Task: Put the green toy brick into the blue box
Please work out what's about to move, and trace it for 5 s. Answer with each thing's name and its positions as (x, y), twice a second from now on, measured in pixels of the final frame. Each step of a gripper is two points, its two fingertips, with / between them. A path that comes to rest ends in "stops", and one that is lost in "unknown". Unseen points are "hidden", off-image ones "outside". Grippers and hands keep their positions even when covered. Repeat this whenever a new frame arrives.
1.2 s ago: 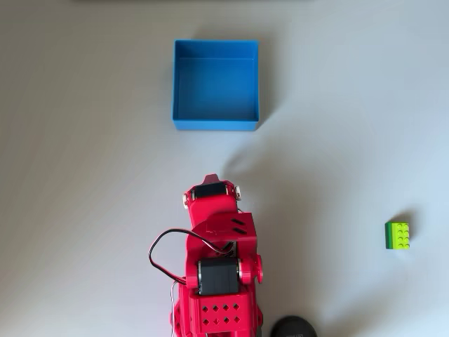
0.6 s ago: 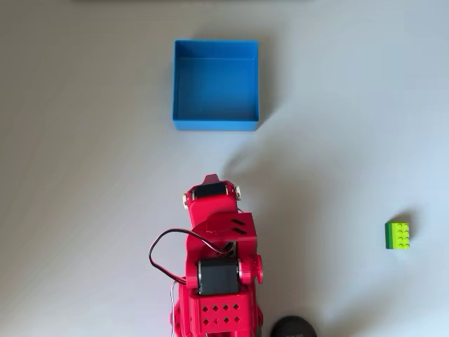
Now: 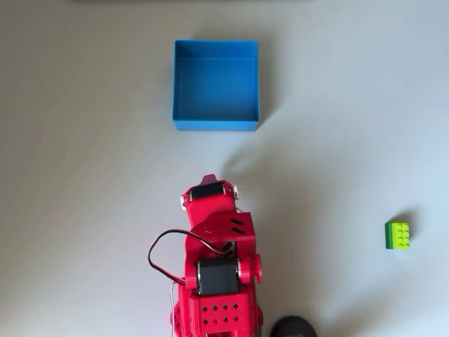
red robot gripper: (208, 176)/(210, 184) (209, 170)/(211, 179) (229, 169)/(230, 178) (288, 177)/(285, 185) (355, 209)/(345, 219) (398, 234)/(379, 246) (405, 239)/(380, 254) (405, 232)/(380, 249) (399, 232)/(387, 246) (392, 221)/(380, 234) (381, 180)/(369, 193)

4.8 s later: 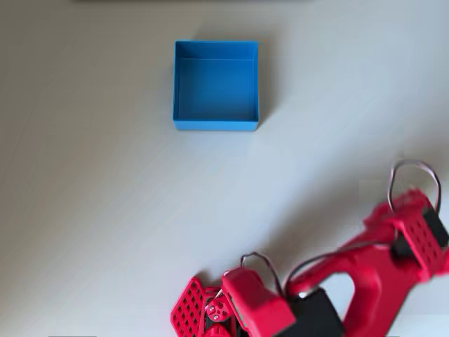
red robot gripper: (388, 214)/(375, 227) (345, 128)/(337, 142) (274, 76)/(271, 92) (216, 77)/(217, 94) (205, 77)/(207, 98) (205, 76)/(207, 103) (204, 83)/(207, 110) (204, 102)/(206, 121) (205, 154)/(207, 165) (208, 168)/(210, 177) (209, 167)/(211, 176)

